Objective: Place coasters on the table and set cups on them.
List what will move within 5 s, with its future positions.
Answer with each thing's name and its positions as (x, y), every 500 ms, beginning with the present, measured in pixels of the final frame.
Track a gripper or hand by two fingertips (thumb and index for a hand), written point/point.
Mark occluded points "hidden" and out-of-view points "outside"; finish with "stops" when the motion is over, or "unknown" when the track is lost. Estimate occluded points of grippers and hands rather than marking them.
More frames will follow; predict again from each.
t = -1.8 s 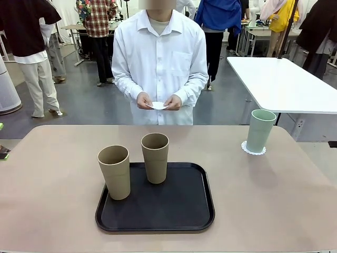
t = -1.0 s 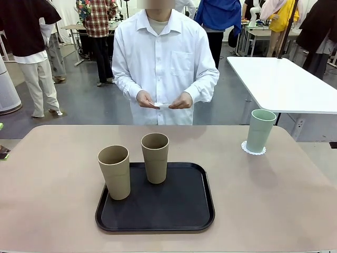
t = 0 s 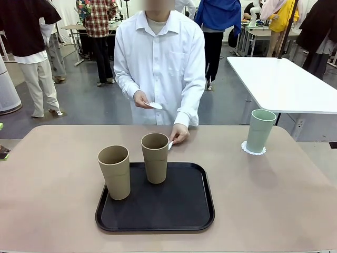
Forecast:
white paper coaster: (153, 105) (149, 106) (145, 106) (142, 106) (143, 106) (152, 105) (162, 103) (161, 104) stops
hand on the left: (148, 104)/(153, 108) (144, 104)/(149, 108) (140, 104)/(145, 108) (138, 105)/(142, 108) (138, 105)/(143, 109) (147, 104)/(152, 108) (157, 102)/(161, 105) (156, 102)/(160, 106) stops
hand on the right: (170, 141)/(173, 143) (161, 127)/(162, 130) (151, 114)/(151, 117) (146, 105)/(144, 109) (147, 105)/(145, 109) (156, 104)/(155, 108) (166, 103)/(164, 106) (166, 103)/(163, 107) stops
robot's right gripper: (331, 145)/outside (331, 145)/outside (331, 145)/outside (331, 145)/outside (331, 145)/outside (325, 117)/(331, 97) (269, 96)/(267, 95) (215, 132)/(210, 145) (210, 138)/(204, 150) (208, 135)/(202, 147) (205, 130)/(201, 140)

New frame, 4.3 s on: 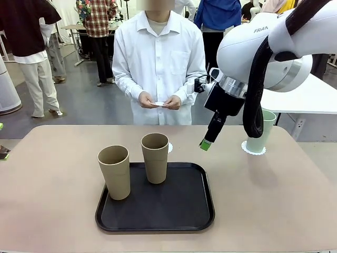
robot's right gripper: (210, 136)/(204, 148) (205, 130)/(201, 140) (205, 130)/(201, 140) (205, 128)/(200, 138) (204, 130)/(200, 141) (195, 125)/(194, 136) (193, 133)/(196, 149) (190, 139)/(192, 155) (191, 138)/(193, 154) (189, 145)/(189, 158) (179, 155)/(180, 168)

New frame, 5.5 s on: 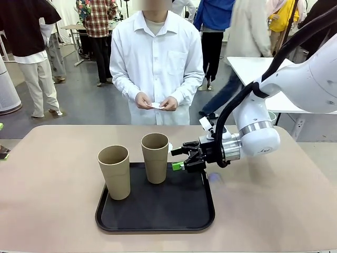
brown plastic cup: (155, 158) (155, 158) (155, 158) (155, 158) (154, 158) (154, 158) (154, 141) (152, 113) (152, 114) (158, 115) (157, 111)
robot's right gripper: (172, 154)/(173, 167) (166, 156)/(167, 169) (161, 156)/(163, 168) (157, 159)/(159, 172) (149, 165)/(150, 171) (150, 166)/(151, 171) (151, 148)/(153, 159) (149, 120)/(150, 132) (149, 121)/(150, 133) (154, 121)/(158, 131) (153, 112)/(155, 120)

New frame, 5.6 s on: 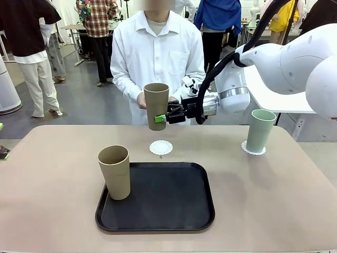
brown plastic cup: (156, 106) (158, 110) (160, 118) (160, 125) (160, 128) (160, 130) stops
robot's right gripper: (154, 112)/(155, 119) (156, 115)/(158, 123) (158, 122)/(160, 130) (157, 132)/(161, 139) (157, 132)/(161, 140) (156, 134)/(160, 142) (157, 135)/(161, 143) (156, 136)/(162, 145) (157, 135)/(164, 144) (158, 135)/(165, 144) (162, 133)/(169, 142)

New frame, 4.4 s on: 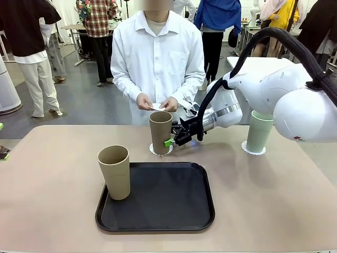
robot's right gripper: (158, 135)/(165, 144) (161, 134)/(168, 142) (169, 127)/(175, 136) (189, 108)/(188, 115) (200, 108)/(189, 118) (203, 113)/(190, 124) (203, 112)/(190, 123) (203, 112)/(189, 123) (223, 109)/(208, 118) (305, 114)/(285, 116) (320, 119)/(309, 110)

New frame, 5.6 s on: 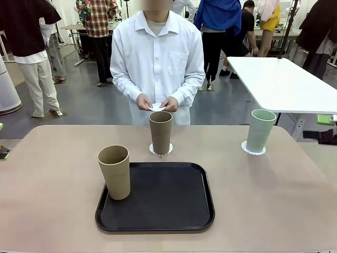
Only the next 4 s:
white paper coaster: (156, 107) (143, 111) (130, 115) (114, 122) (86, 142) (80, 147) stops
hand on the left: (152, 107)/(153, 110) (138, 110)/(137, 113) (123, 113)/(121, 116) (106, 120)/(102, 122) (79, 139)/(74, 139) (108, 126)/(108, 129) (152, 105)/(157, 111) (158, 102)/(163, 109) (157, 103)/(161, 110)
hand on the right: (160, 107)/(162, 111) (158, 104)/(158, 109) (156, 101)/(155, 107) (155, 99)/(152, 106) (157, 99)/(153, 106) (156, 99)/(152, 106) (156, 98)/(150, 106) (153, 98)/(147, 106) (151, 99)/(146, 106)
robot's left gripper: (2, 129)/(8, 156) (2, 129)/(8, 156) (2, 129)/(8, 156) (2, 129)/(8, 156) (2, 129)/(8, 156) (2, 129)/(8, 156) (2, 129)/(8, 156) (2, 129)/(8, 156) (14, 115)/(12, 129)
robot's right gripper: (304, 134)/(317, 120) (302, 142)/(313, 127) (299, 143)/(307, 128) stops

